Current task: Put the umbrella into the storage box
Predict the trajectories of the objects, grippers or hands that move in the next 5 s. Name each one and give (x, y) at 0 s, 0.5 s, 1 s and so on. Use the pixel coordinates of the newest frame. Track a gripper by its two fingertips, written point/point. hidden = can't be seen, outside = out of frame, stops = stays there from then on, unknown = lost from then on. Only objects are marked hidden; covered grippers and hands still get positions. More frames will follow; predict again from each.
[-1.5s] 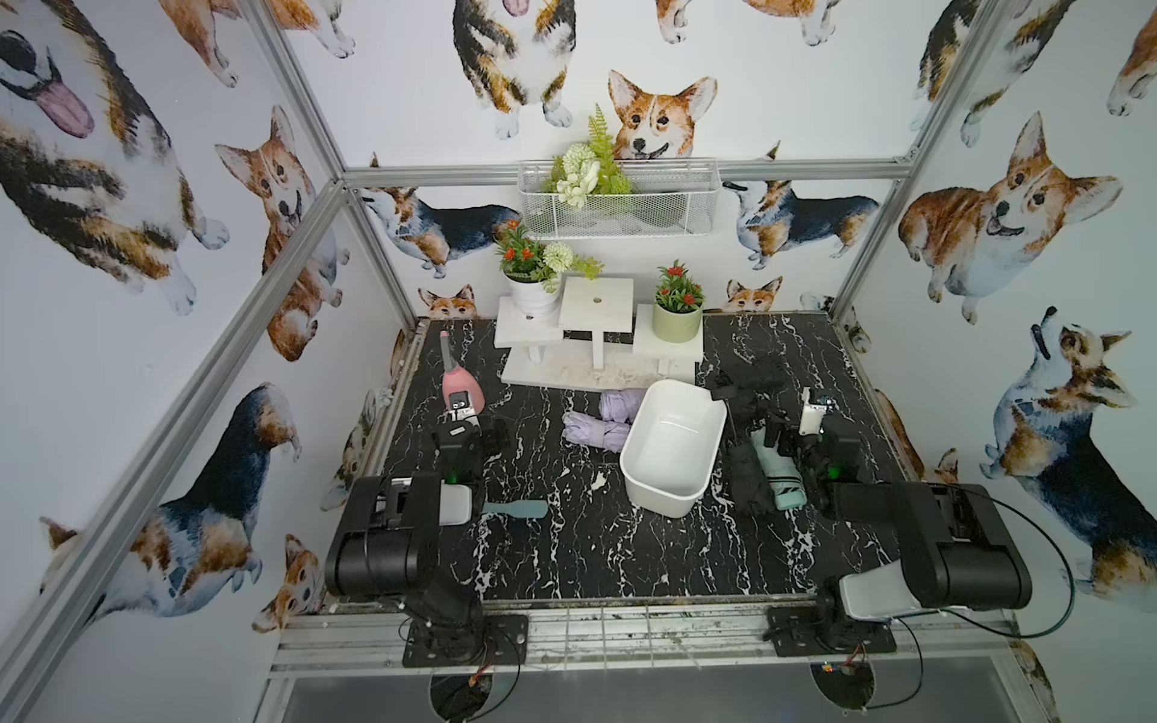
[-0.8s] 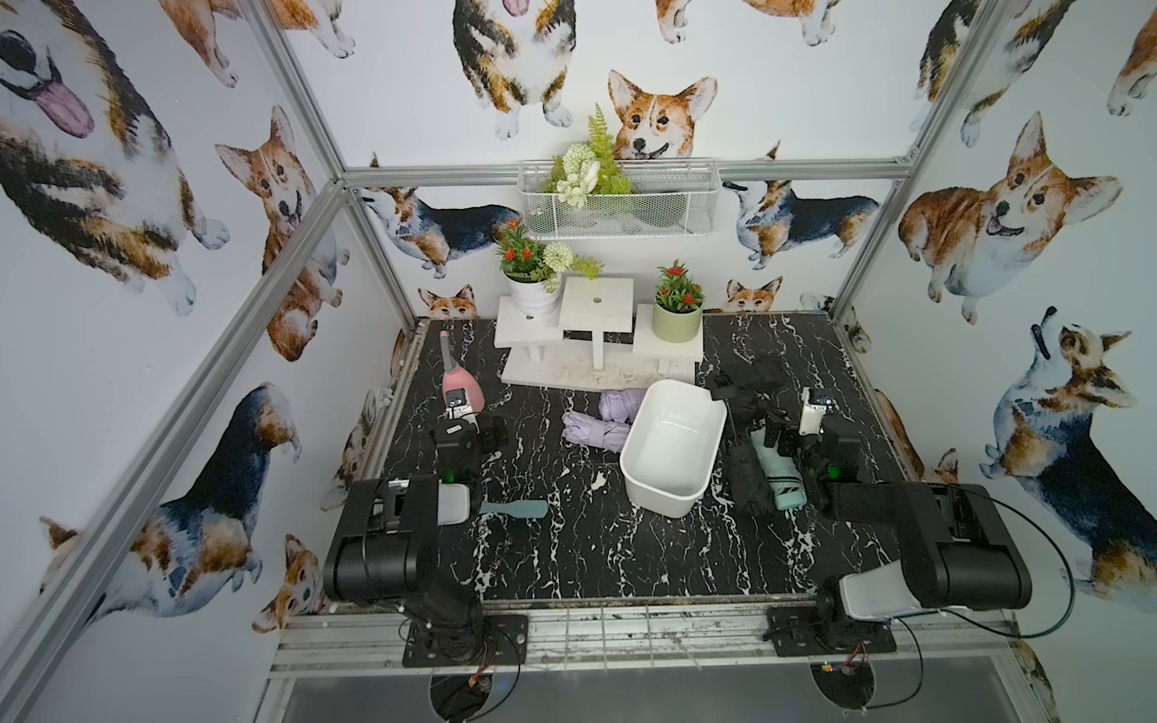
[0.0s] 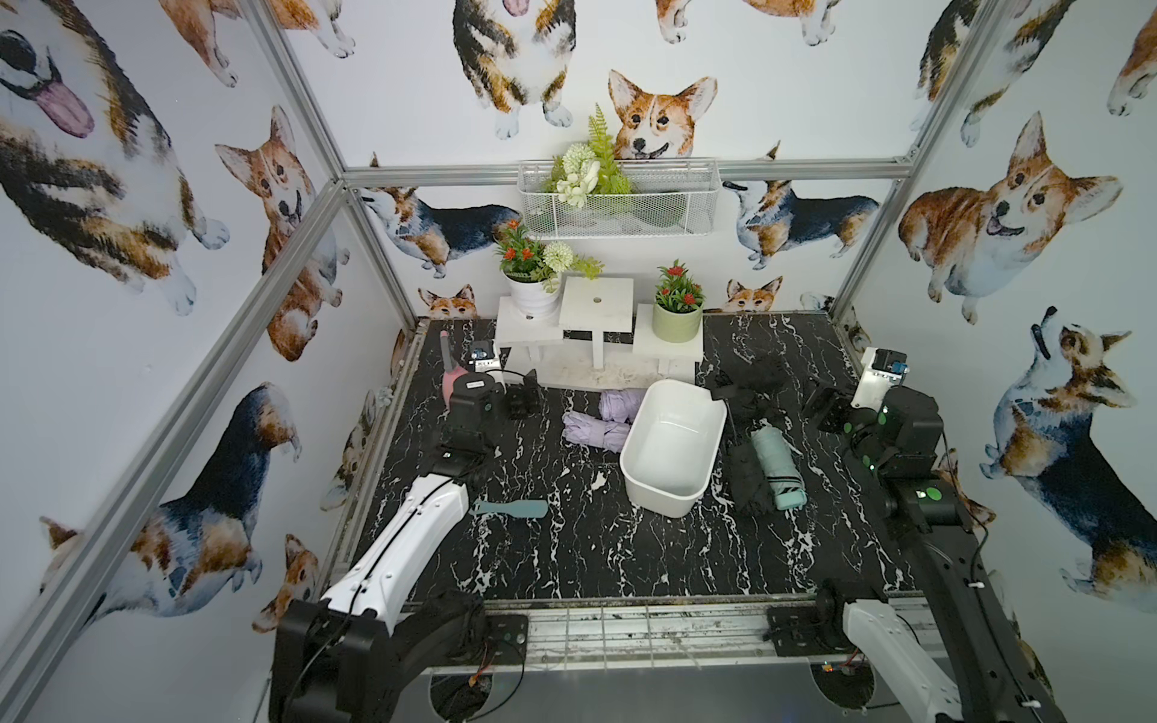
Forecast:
black folded umbrella: (745, 472) (745, 472) (745, 472) (741, 469) (739, 455) (726, 424) (700, 396) (694, 398) (691, 399) (665, 398) (660, 413)
robot's left gripper: (487, 374)/(534, 373) (517, 388)/(561, 390) (525, 396)/(569, 399) (526, 396)/(569, 399) (530, 395)/(573, 398) (581, 371)/(612, 387) (640, 396)/(654, 429) (684, 401)/(692, 441) (702, 417)/(707, 433) (667, 404)/(677, 414) (663, 424)/(672, 437)
robot's right gripper: (804, 378)/(842, 386) (736, 452)/(775, 453) (725, 464)/(765, 463) (725, 457)/(753, 457) (744, 441)/(755, 440) (718, 394)/(726, 390) (697, 397)/(702, 392) (690, 399)/(693, 394) (690, 399)/(694, 392) (722, 383)/(738, 364) (737, 341)/(739, 340)

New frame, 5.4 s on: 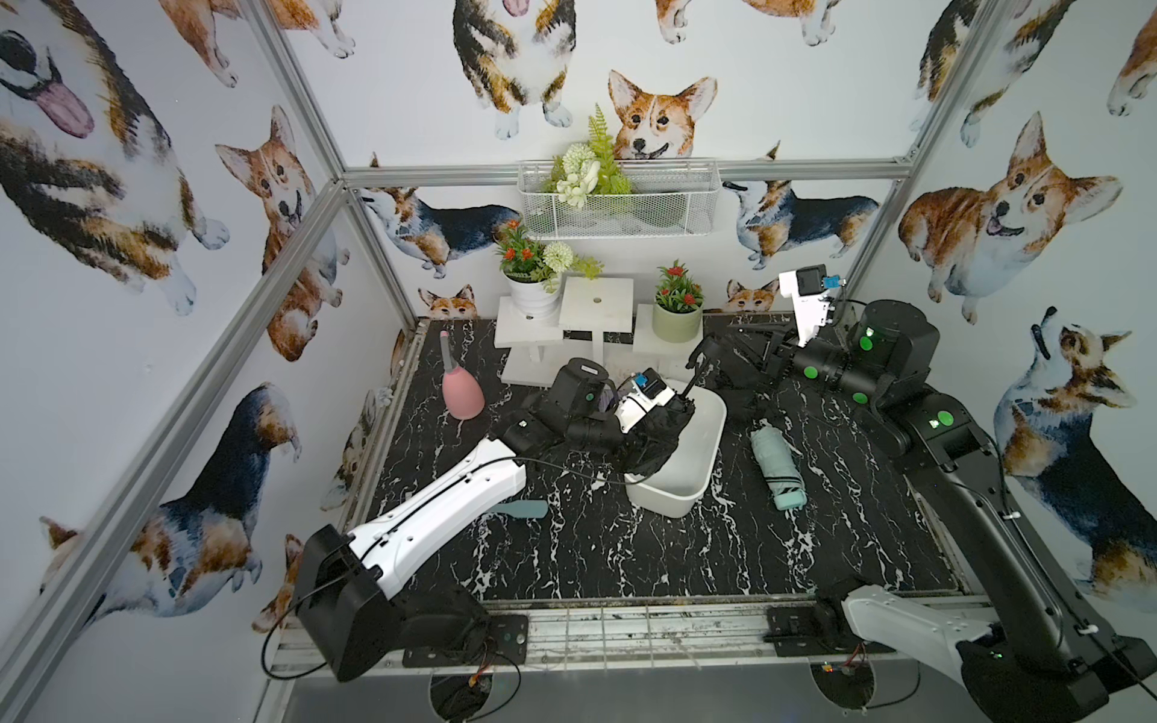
black folded umbrella: (663, 423) (665, 417) (669, 395) (652, 370) (656, 381) (673, 392) (674, 401) (678, 400) (690, 390) (708, 373) (688, 398)
robot's left gripper: (667, 433)/(674, 446) (675, 431)/(682, 444) (677, 409)/(687, 418) (661, 385)/(671, 386) (669, 400)/(678, 397) (686, 409)/(695, 404) (692, 423)/(699, 419) (672, 421)/(688, 416) (605, 383)/(626, 377) (573, 393)/(604, 391) (568, 409)/(601, 411)
robot's right gripper: (726, 331)/(728, 330) (701, 374)/(702, 373) (716, 385)/(743, 363) (704, 419)/(727, 383) (677, 417)/(700, 383) (670, 416)/(692, 387) (666, 402)/(678, 386) (670, 398)/(682, 386) (693, 387)/(706, 373) (700, 380)/(714, 370) (678, 404)/(689, 406)

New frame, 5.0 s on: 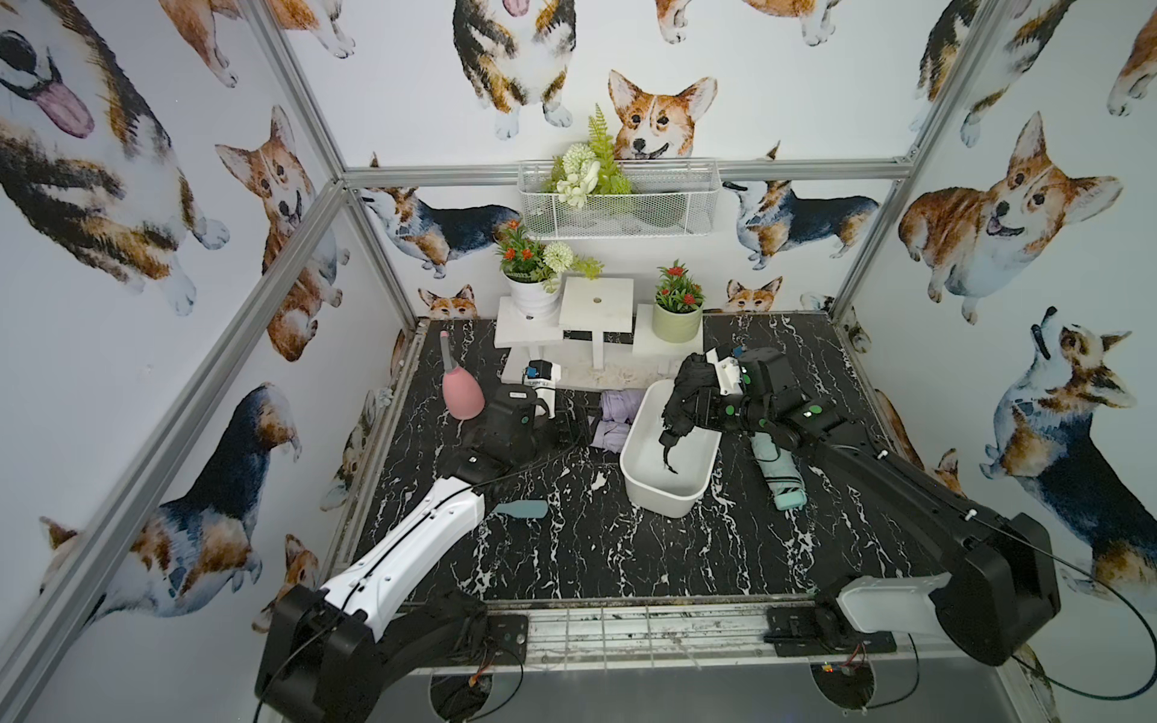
black folded umbrella: (687, 399) (671, 423) (660, 426) (660, 438) stops
black folded umbrella: hidden (750, 376) (750, 376) (750, 376) (750, 376) (750, 376) (750, 376) (747, 373) (744, 369) (752, 349) (781, 331)
robot's left gripper: (569, 409)/(601, 411) (568, 410)/(601, 414) (571, 411)/(603, 416) (570, 412)/(602, 416) (574, 418)/(607, 424) (589, 419)/(623, 428) stops
robot's right gripper: (676, 406)/(687, 409) (663, 425)/(673, 431) (651, 426)/(661, 434) (649, 426)/(667, 439) (690, 396)/(712, 406) (766, 389)/(787, 408) (750, 359)/(765, 381) (737, 351)/(753, 380) (735, 360)/(744, 377) (746, 344)/(756, 353) (771, 339)/(783, 348)

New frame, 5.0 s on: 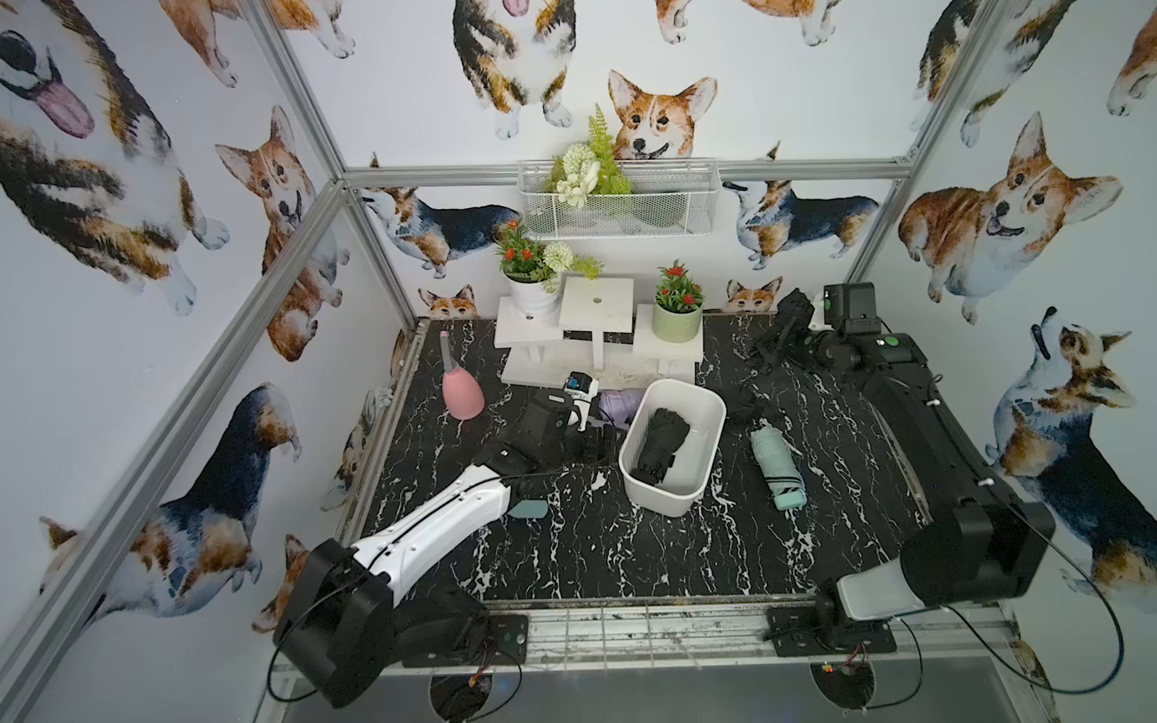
black folded umbrella: (781, 331) (732, 381) (700, 412) (689, 432) (683, 448) (687, 451) stops
robot's left gripper: (592, 424)/(626, 433) (594, 424)/(627, 433) (593, 425)/(625, 434) (587, 424)/(621, 434) (585, 424)/(619, 434) (572, 424)/(609, 428) (568, 430)/(603, 424) (584, 435)/(613, 421) (589, 443)/(616, 426) (591, 434)/(608, 422) (575, 430)/(584, 425)
robot's right gripper: (771, 339)/(783, 348) (726, 387)/(739, 391) (696, 425)/(709, 429) (684, 425)/(699, 434) (683, 413)/(705, 425) (720, 402)/(746, 410) (730, 409)/(757, 419) (728, 412)/(755, 421) (735, 410)/(763, 419) stops

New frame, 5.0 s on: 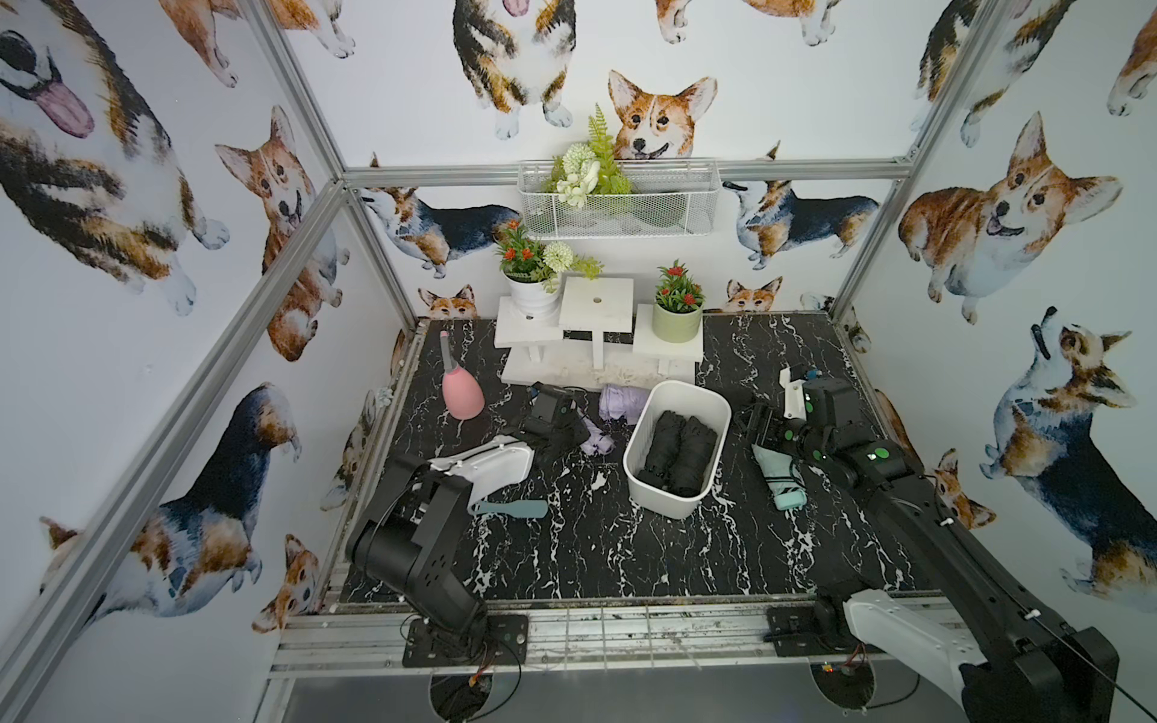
black folded umbrella: (662, 448) (662, 448) (662, 448) (662, 449) (662, 449) (662, 450) (660, 450) (660, 450) (653, 452) (610, 459) (553, 459)
black folded umbrella: (692, 455) (692, 455) (692, 455) (692, 456) (692, 457) (692, 457) (691, 459) (691, 459) (683, 462) (641, 470) (587, 465)
lavender folded umbrella: (584, 427) (573, 392) (628, 410) (647, 420) (653, 425) (660, 430) (669, 434) (678, 441) (671, 443) (630, 452) (569, 450)
white storage box: (676, 448) (676, 448) (676, 448) (676, 448) (676, 448) (676, 448) (674, 448) (674, 448) (667, 450) (623, 458) (567, 455)
robot's left gripper: (575, 430)/(584, 425) (556, 400)/(568, 398) (616, 409)/(627, 417) (665, 403)/(673, 413) (657, 415)/(665, 423) (655, 418)/(665, 428) (641, 390)/(671, 414) (633, 402)/(661, 422) (641, 414)/(648, 419) (586, 429)/(589, 430) (535, 432)/(537, 432)
robot's right gripper: (736, 416)/(764, 424) (730, 421)/(758, 428) (726, 423)/(752, 430) (726, 423)/(753, 429) (730, 422)/(756, 428) (731, 421)/(760, 428) (731, 422)/(759, 429) (731, 423)/(758, 429) (731, 423)/(758, 429) (726, 424)/(752, 431) (682, 408)/(708, 398)

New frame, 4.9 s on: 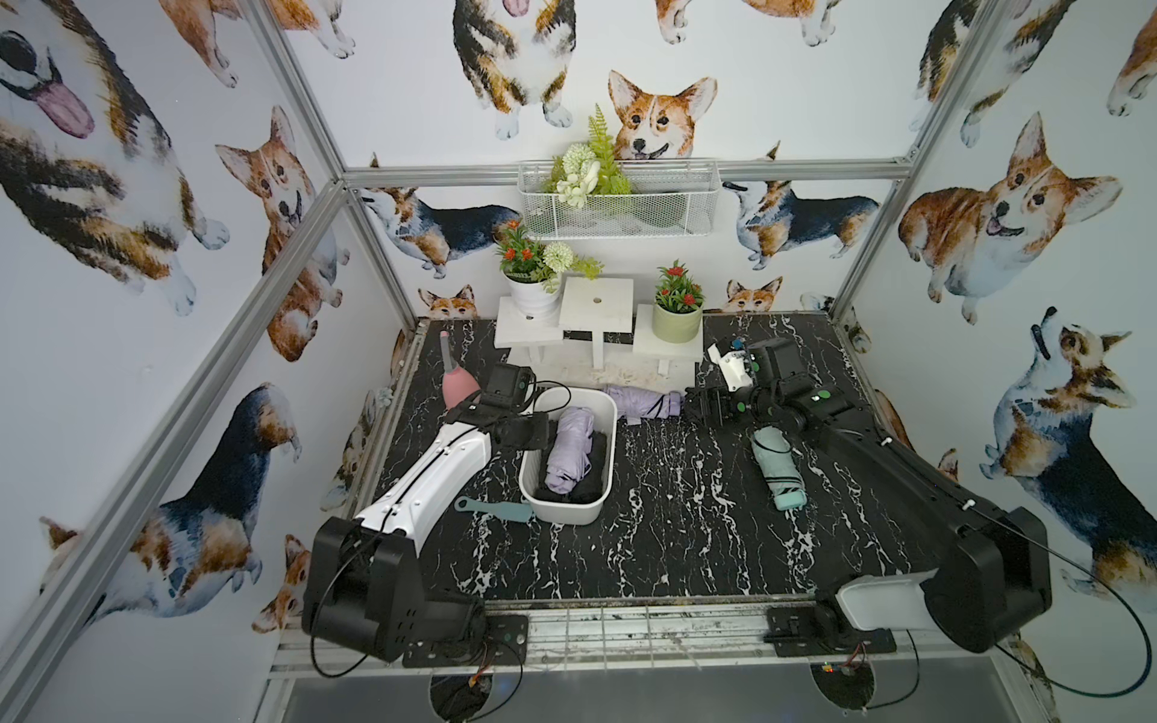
lavender folded umbrella: (640, 403) (640, 403) (640, 403) (640, 403) (638, 403) (642, 405) (636, 407) (616, 414) (593, 419) (586, 427) (585, 429)
robot's right gripper: (686, 405)/(712, 400) (663, 426)/(679, 400) (640, 417)/(652, 385) (630, 410)/(642, 380) (628, 410)/(636, 390) (635, 403)/(641, 393) (661, 392)/(670, 387) (621, 402)/(629, 401) (597, 410)/(605, 411) (593, 410)/(602, 412) (577, 399)/(619, 405)

